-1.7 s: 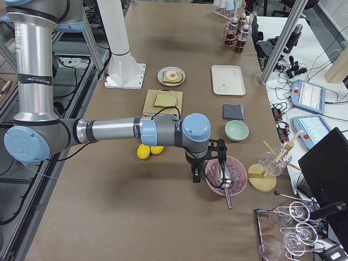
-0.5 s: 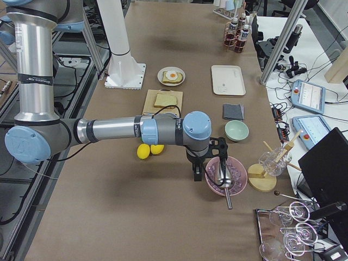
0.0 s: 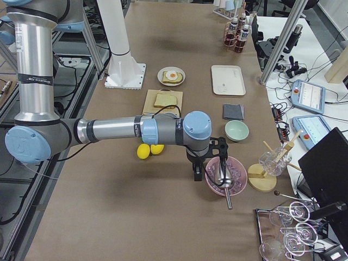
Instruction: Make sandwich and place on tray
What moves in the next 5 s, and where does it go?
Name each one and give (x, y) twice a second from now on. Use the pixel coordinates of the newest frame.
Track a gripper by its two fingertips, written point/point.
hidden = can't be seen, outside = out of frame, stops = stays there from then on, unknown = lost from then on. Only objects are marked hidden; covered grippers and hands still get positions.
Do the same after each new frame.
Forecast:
robot's left gripper: outside outside outside outside outside outside outside outside outside/(204, 2) (203, 3)/(203, 6) (203, 10)/(202, 12)
robot's right gripper: (196, 157)/(198, 177) (195, 158)/(196, 178) (196, 158)/(197, 178) (195, 157)/(197, 177) (196, 156)/(197, 176) (195, 156)/(197, 176) (196, 155)/(197, 174) (198, 150)/(200, 169) (203, 138)/(205, 157) (206, 114)/(208, 131) (201, 92)/(202, 107)

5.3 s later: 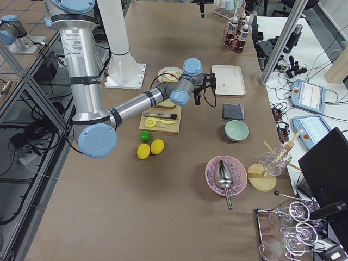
plain bread slice: (166, 101) (166, 101) (166, 101) (166, 101) (166, 101) (166, 101) (166, 101) (166, 100) (166, 98) (168, 90) (170, 82)
robot's left gripper: (203, 16)/(202, 18) (203, 26)/(202, 28) (204, 28)/(203, 30) stops
robot's right gripper: (197, 89)/(198, 103) (191, 88)/(191, 102) (179, 90)/(178, 102) (171, 93)/(170, 104) (167, 97)/(167, 108) (166, 100)/(165, 109) (165, 101)/(164, 110) (165, 105)/(165, 107) (166, 101)/(166, 102) (170, 89)/(170, 89) (171, 77)/(171, 78)

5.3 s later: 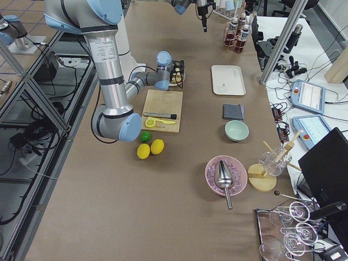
robot's left gripper: (205, 29)/(205, 32) (205, 29)/(205, 32) (205, 29)/(205, 32) (205, 30)/(205, 32) (206, 30)/(206, 33) (201, 40)/(202, 42) (194, 51)/(194, 53) (184, 61)/(184, 63) (177, 66)/(177, 68) (175, 67)/(175, 69) (173, 68)/(173, 70)
robot's right gripper: (172, 76)/(172, 76) (172, 76)/(171, 77) (171, 77)/(171, 78) (172, 74)/(171, 81) (177, 66)/(176, 78) (192, 65)/(190, 78) (203, 74)/(202, 88) (206, 78)/(204, 92) stops

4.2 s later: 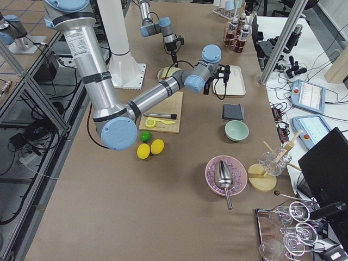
plain bread slice: (172, 74) (172, 74) (172, 74) (172, 74) (175, 71) (178, 69) (196, 69) (213, 70) (222, 71) (225, 73) (228, 75)
round white plate: (171, 77) (171, 77) (171, 77) (172, 76) (174, 73) (177, 71) (195, 71) (212, 72) (221, 74) (224, 76) (227, 78)
bread slice with fried egg: (172, 77) (172, 77) (172, 77) (173, 76) (175, 74) (178, 71) (196, 72) (213, 73) (222, 74) (225, 76) (228, 78)
robot's left gripper: (176, 67)/(176, 68) (175, 67)/(175, 69) (172, 69)/(172, 70) (171, 70)/(171, 70) (171, 68)/(171, 68) (179, 63)/(179, 63) (191, 61)/(192, 61) (206, 66)/(206, 66) (217, 69)/(217, 69) (219, 70)/(219, 70) (218, 71)/(218, 71)

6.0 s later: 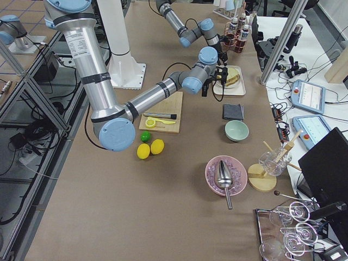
robot's left gripper: (220, 66)/(225, 66) (214, 59)/(222, 60) (207, 42)/(214, 44) (208, 21)/(211, 26) outside/(211, 5) outside outside stops
robot's right gripper: (206, 81)/(204, 95) (207, 82)/(205, 96) (208, 89)/(206, 103) (207, 119)/(208, 135) (204, 153)/(208, 170) (196, 171)/(198, 190) (193, 176)/(195, 196) (195, 173)/(197, 192) (199, 168)/(201, 188) (201, 167)/(202, 187) (203, 166)/(205, 186)

